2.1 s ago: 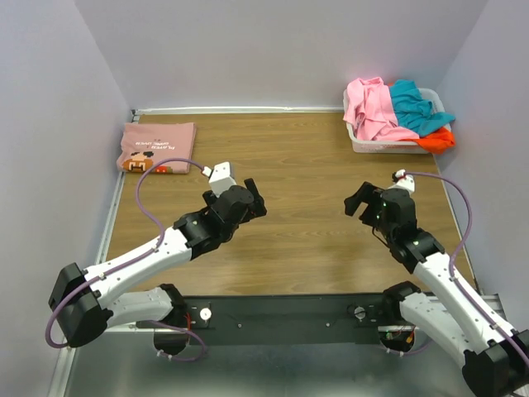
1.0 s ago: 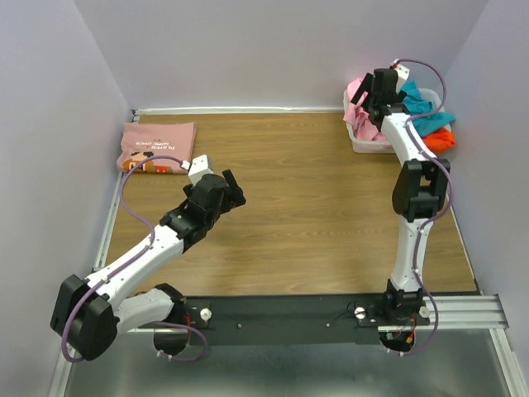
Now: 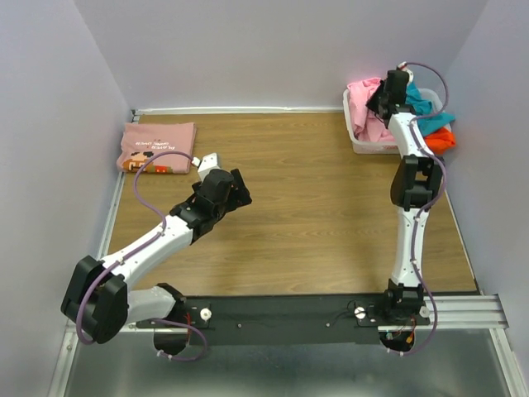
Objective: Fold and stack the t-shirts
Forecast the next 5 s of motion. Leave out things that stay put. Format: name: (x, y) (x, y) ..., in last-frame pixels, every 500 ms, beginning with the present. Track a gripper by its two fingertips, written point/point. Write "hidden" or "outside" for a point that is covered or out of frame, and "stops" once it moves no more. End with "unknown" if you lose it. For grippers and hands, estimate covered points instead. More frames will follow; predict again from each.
light pink t-shirt: (372, 113) (392, 76) (370, 68) (285, 124) (295, 189) (298, 189) (298, 189) (303, 189) (303, 189) (302, 189) (284, 189)
robot's left gripper: (223, 200)/(248, 192) (219, 192)/(244, 184) (211, 190)/(235, 181) (206, 205)/(229, 194) (206, 223)/(228, 211) (215, 207)/(235, 196) (225, 204)/(233, 200) (230, 203)/(230, 203) (229, 206)/(229, 206) (227, 206)/(227, 206) (212, 178)/(212, 178)
robot's right gripper: (368, 103)/(368, 103) (401, 47)/(401, 47) (369, 33)/(369, 33) (271, 80)/(271, 80) (333, 179)/(357, 190) (333, 183)/(358, 191) (324, 188)/(349, 193) (261, 205)/(286, 198) (270, 201)/(290, 197) (289, 197)/(289, 197) (338, 160)/(338, 160)

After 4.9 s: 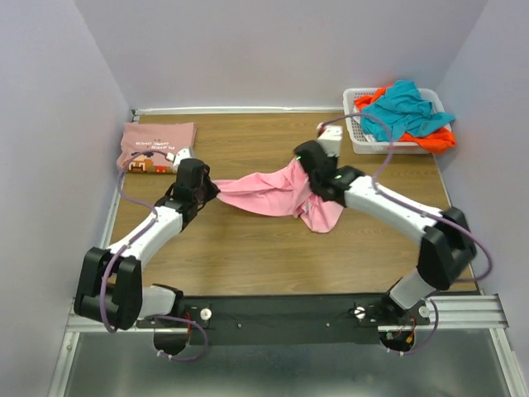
light pink t-shirt: (284, 194) (283, 159) (284, 138) (300, 191) (298, 215) (297, 212) (295, 201) (297, 188) stops
robot's left gripper: (215, 185)/(215, 185) (180, 120)/(180, 120) (99, 117)/(99, 117) (145, 140)/(146, 139) (153, 196)/(173, 174) (191, 184)/(213, 172) (220, 196)/(241, 188) (230, 202)/(251, 196) (191, 212)/(211, 197) (197, 224)/(201, 220) (200, 221)/(200, 221)
robot's right gripper: (323, 168)/(323, 168) (385, 123)/(385, 123) (474, 89)/(474, 89) (421, 85)/(421, 85) (353, 141)/(381, 146) (313, 220)/(338, 224) (310, 197)/(335, 201) (310, 170)/(334, 171) (322, 167)/(348, 171) (329, 179)/(354, 186) (332, 204)/(357, 211)

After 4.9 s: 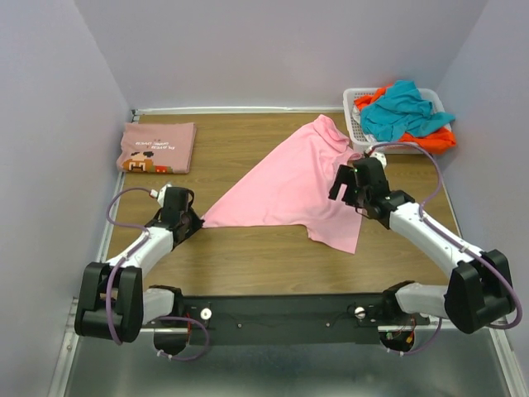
light pink t-shirt: (298, 187) (298, 187) (298, 187) (296, 182) (299, 161) (302, 133) (313, 178) (298, 216) (287, 208) stops
robot's left gripper: (200, 223)/(200, 223) (201, 218)/(201, 218) (201, 219)/(201, 219) (201, 210)/(201, 210) (200, 147)/(200, 147) (169, 108)/(169, 108) (127, 136)/(127, 136) (194, 136)/(194, 136) (209, 149)/(209, 149) (210, 141)/(210, 141) (204, 142)/(204, 142)
robot's right gripper: (331, 192)/(356, 199) (337, 238)/(362, 245) (345, 249)/(350, 250) (350, 220)/(350, 220) (368, 138)/(368, 138) (439, 86)/(439, 86) (510, 92)/(510, 92) (398, 112)/(398, 112) (351, 146)/(351, 146) (350, 148)/(350, 148) (352, 166)/(352, 166)

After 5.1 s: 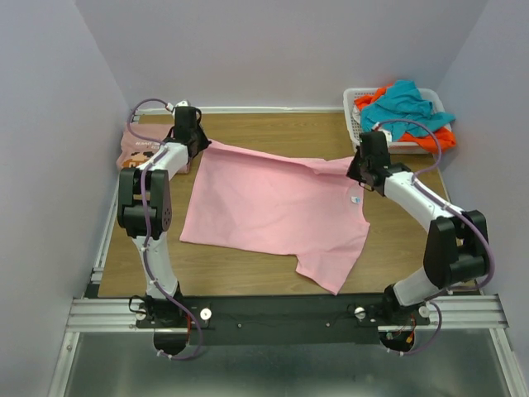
robot's left gripper: (204, 143)/(204, 143) (204, 149)/(204, 149) (199, 152)/(204, 149) (193, 146)/(215, 136) (210, 159)/(232, 152) (209, 164)/(231, 157) (207, 160)/(230, 152) (195, 242)/(216, 227) (201, 252)/(221, 235) (203, 249)/(214, 240) (207, 241)/(207, 241)
robot's right gripper: (351, 172)/(351, 172) (342, 200)/(342, 200) (335, 213)/(343, 217) (327, 190)/(351, 201) (330, 174)/(353, 184) (333, 160)/(355, 169) (338, 162)/(362, 171) (349, 178)/(373, 190) (348, 180)/(372, 192) (349, 183)/(372, 195) (346, 188)/(369, 199)

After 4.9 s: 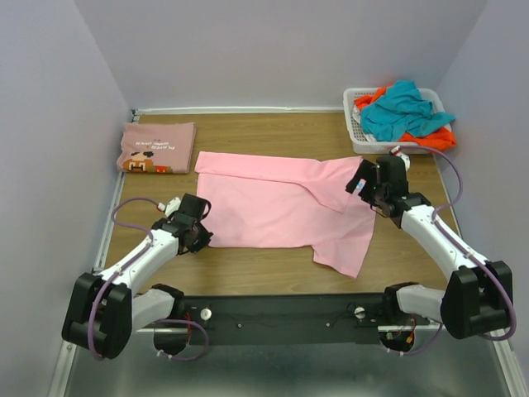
light pink t-shirt: (287, 206) (287, 205) (287, 205) (285, 203) (282, 194) (280, 188) (279, 185) stops
robot's left gripper: (207, 242)/(207, 242) (205, 235)/(205, 235) (205, 234)/(205, 234) (205, 233)/(205, 233) (206, 213)/(206, 213) (202, 195)/(202, 195) (205, 178)/(205, 178) (194, 175)/(216, 163) (202, 170)/(224, 159) (206, 171)/(229, 161) (214, 176)/(236, 168)
robot's right gripper: (349, 185)/(372, 197) (320, 233)/(345, 235) (320, 266)/(342, 265) (334, 264)/(335, 264) (335, 228)/(335, 228) (337, 199)/(337, 199) (331, 180)/(331, 180) (326, 171)/(345, 164) (327, 181)/(354, 180) (309, 165)/(333, 166) (323, 193)/(348, 197)

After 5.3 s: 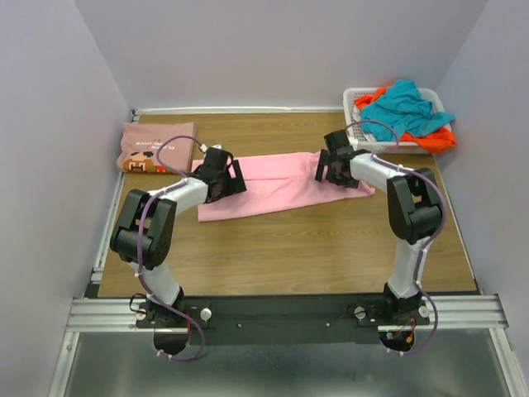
light pink t-shirt: (279, 183) (280, 191) (282, 196) stops
robot's left gripper: (221, 195)/(244, 189) (273, 241)/(295, 243) (298, 231)/(322, 236) (225, 236)/(250, 229) (212, 237)/(235, 226) (213, 236)/(236, 226) (212, 235)/(235, 226) (213, 234)/(236, 225) (216, 235)/(240, 227) (226, 241)/(248, 235) (244, 265)/(261, 262)
robot's right gripper: (321, 181)/(345, 186) (286, 140)/(306, 138) (277, 133)/(296, 131) (291, 178)/(313, 178) (258, 272)/(273, 265) (256, 272)/(266, 269) (262, 267)/(262, 267) (264, 267)/(264, 267) (279, 265)/(279, 265) (286, 269)/(287, 269) (285, 257)/(311, 256)

